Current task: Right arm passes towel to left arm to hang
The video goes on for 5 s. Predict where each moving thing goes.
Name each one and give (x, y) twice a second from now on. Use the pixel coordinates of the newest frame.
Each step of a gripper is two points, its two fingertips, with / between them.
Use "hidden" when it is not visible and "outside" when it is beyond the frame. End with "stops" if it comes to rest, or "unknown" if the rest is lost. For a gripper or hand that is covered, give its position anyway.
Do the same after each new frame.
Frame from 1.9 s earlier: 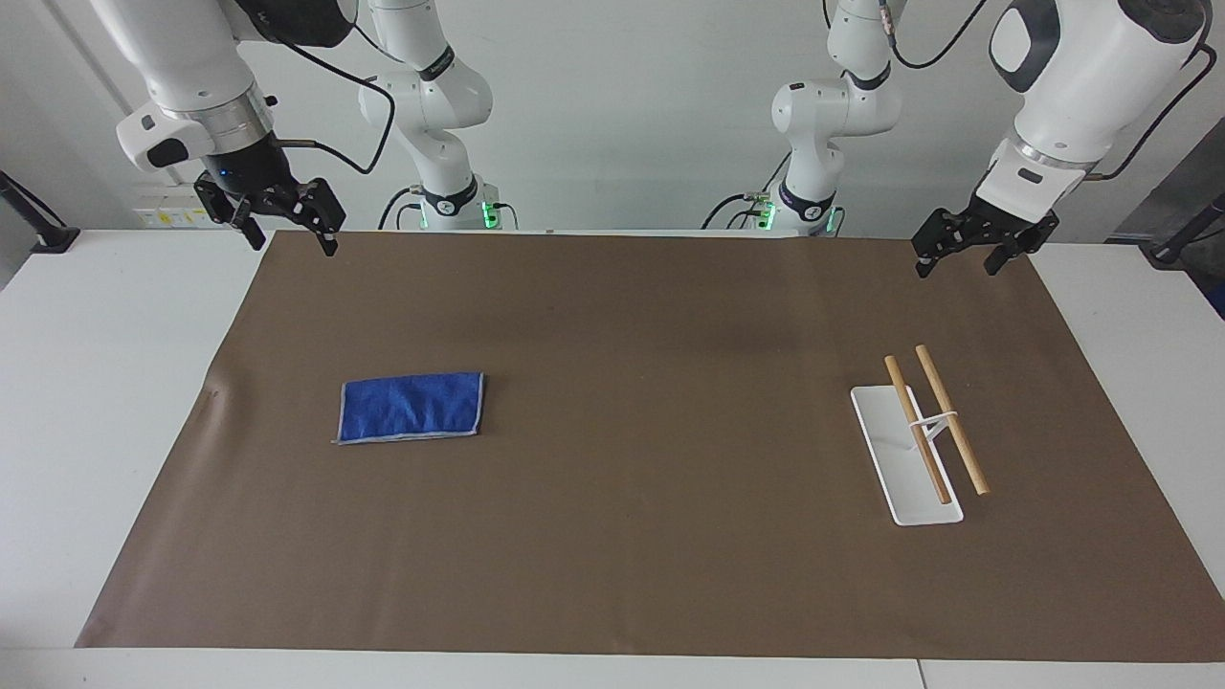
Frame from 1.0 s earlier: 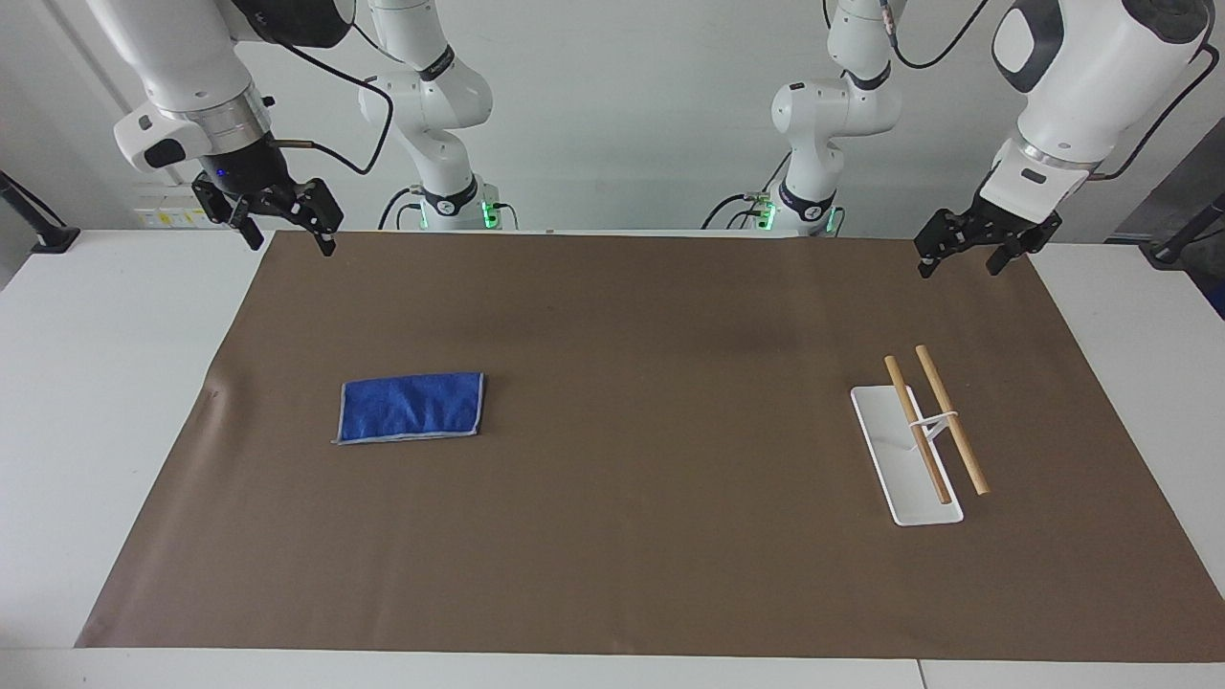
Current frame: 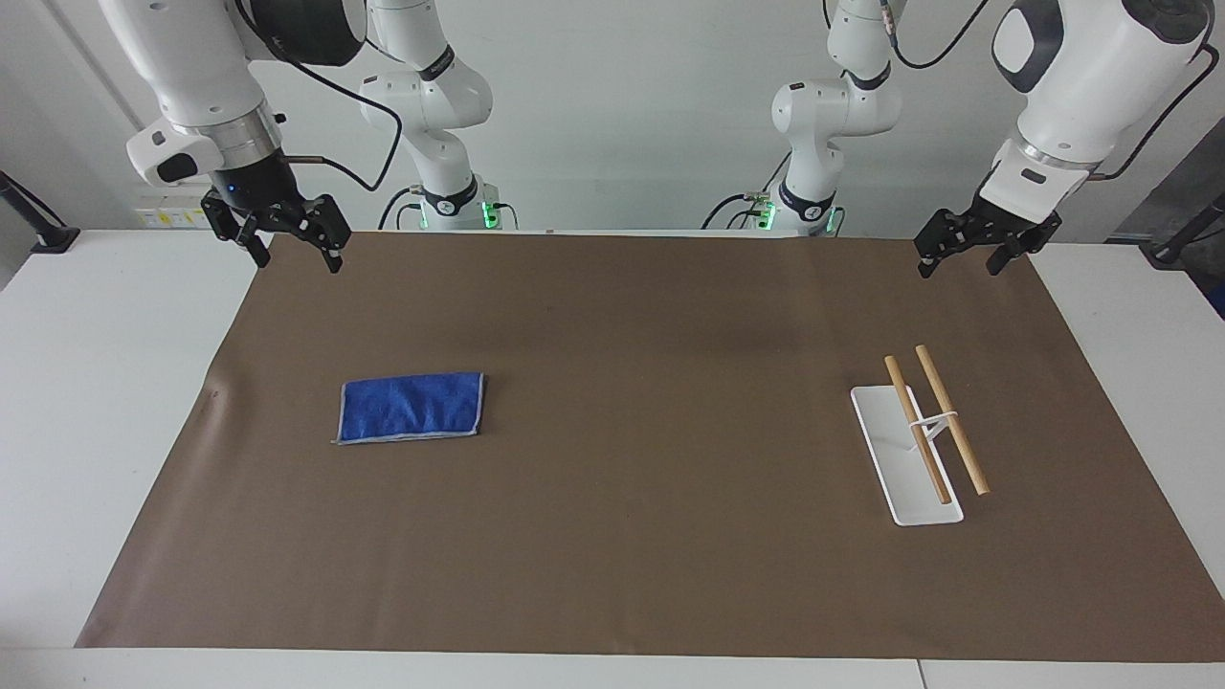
blue towel: (411, 408) (411, 408) (411, 408) (411, 408) (411, 408) (410, 411) (421, 419) (441, 417) (504, 406) (619, 388) (670, 368)
robot's right gripper: (265, 260)/(332, 265) (309, 341)/(372, 344) (352, 406)/(409, 406) (363, 412)/(416, 407) (372, 413)/(423, 408) (382, 417)/(414, 413) (397, 417)/(399, 417) (418, 406)/(421, 405) (509, 395)/(511, 394) (625, 372)/(626, 372) (676, 349)/(676, 350)

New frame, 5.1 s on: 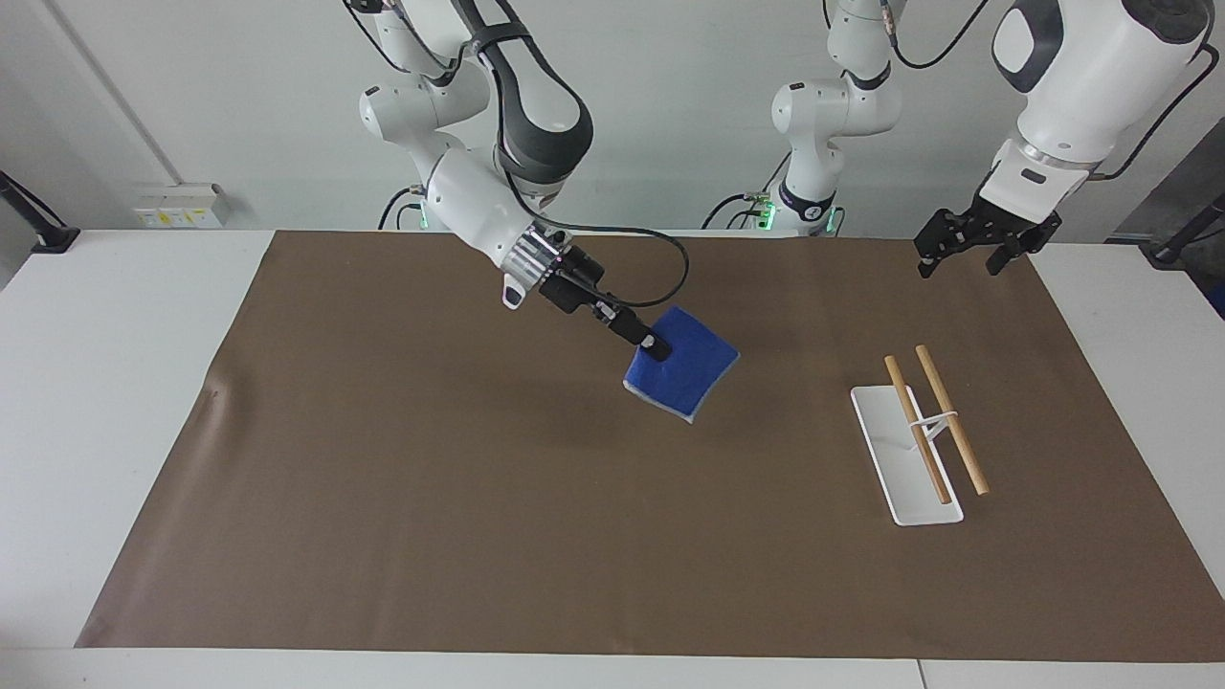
blue towel: (681, 364) (731, 346) stops
robot's left gripper: (927, 273)/(990, 269) (927, 273)/(990, 269) (912, 302)/(963, 285) (889, 314)/(905, 284) (882, 328)/(873, 293) (831, 330)/(815, 293) (806, 340)/(786, 307) (785, 347)/(761, 316) (780, 361)/(757, 333) (770, 360)/(759, 345) (764, 353)/(764, 353)
robot's right gripper: (688, 342)/(688, 343) (713, 338)/(713, 339) stops

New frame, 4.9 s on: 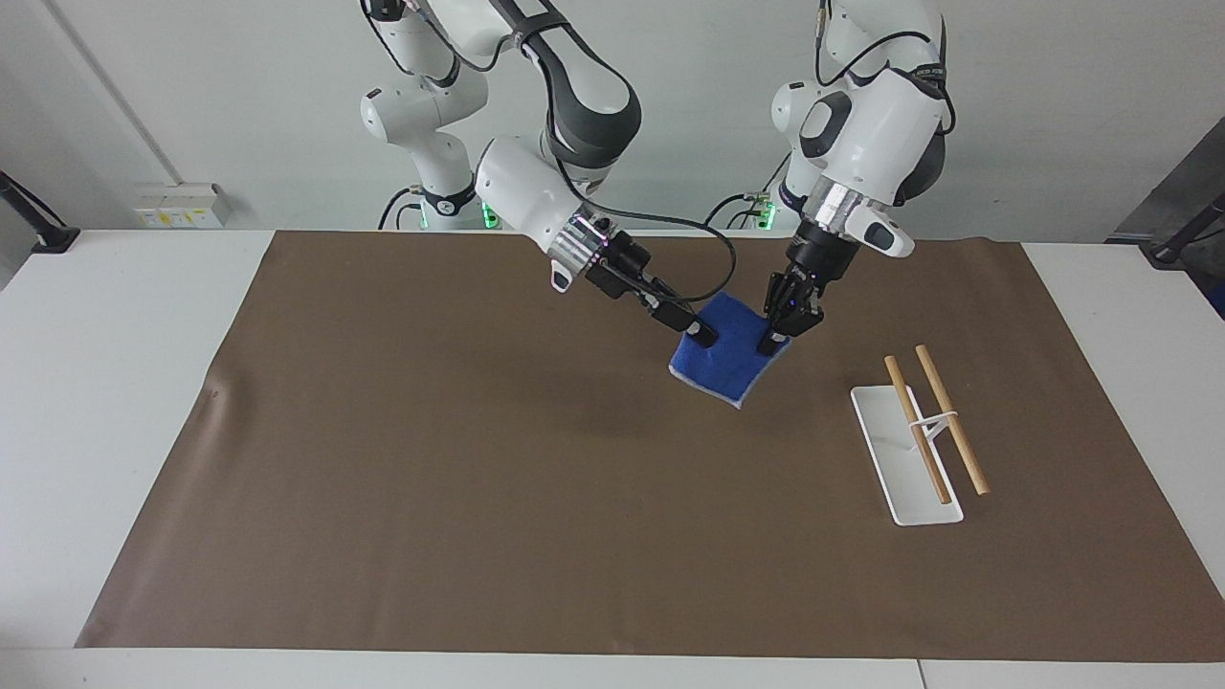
blue towel: (729, 350) (731, 348) (735, 354) (744, 360) (801, 383) (871, 399) (906, 405) (938, 409) stops
robot's left gripper: (764, 354)/(764, 353) (765, 353)/(765, 353) (765, 353)/(765, 352) (768, 357)/(768, 357) (874, 390)/(874, 389) (923, 397)/(923, 396) (970, 397)/(970, 396) (996, 395)/(996, 395) (1018, 393)/(1017, 392) (1018, 392)/(1017, 391) (1003, 394)/(1002, 393)
robot's right gripper: (712, 341)/(713, 342) (712, 340)/(713, 343) (670, 359)/(689, 357) (575, 412)/(618, 399) (474, 437)/(535, 427) (376, 409)/(443, 406) (302, 329)/(373, 333) (253, 249)/(321, 259) (266, 232)/(330, 241) stops

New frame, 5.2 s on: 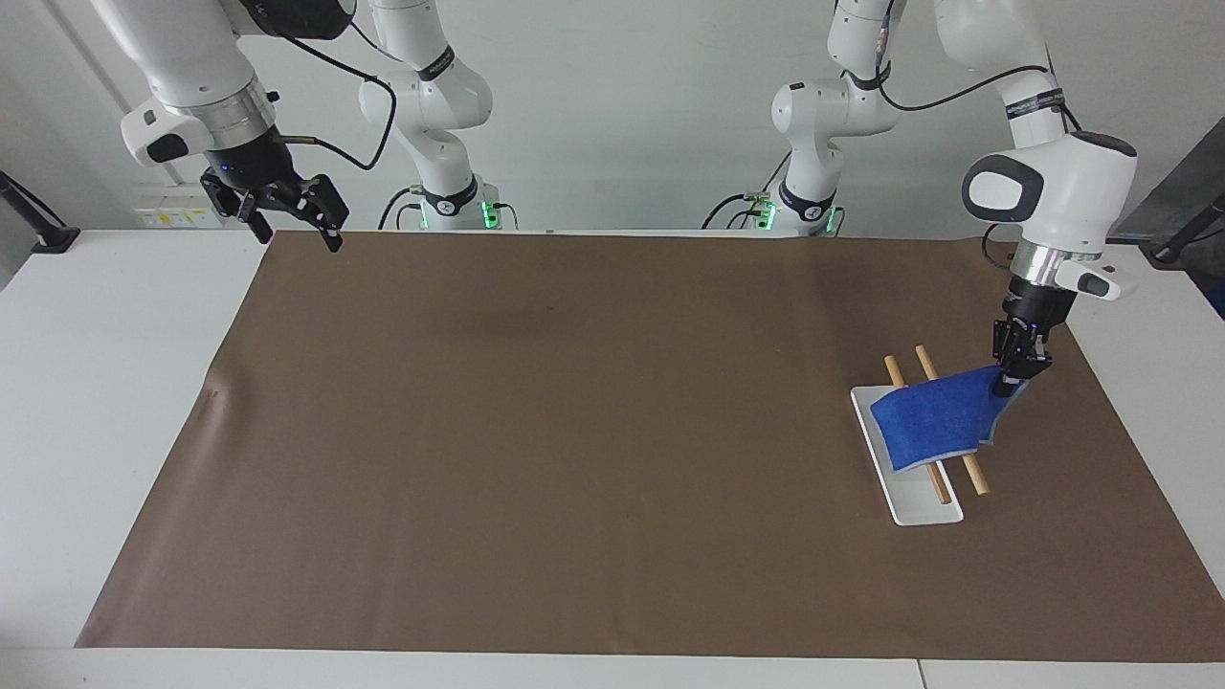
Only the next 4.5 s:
robot's left gripper: (997, 394)/(997, 394) (1004, 401)/(990, 382) (1003, 402)/(992, 382) (989, 391)/(995, 373) (992, 358)/(1015, 343) (957, 328)/(991, 317) (958, 295)/(996, 286) (949, 298)/(1008, 287) (950, 303)/(1010, 293) (950, 283)/(1012, 273)

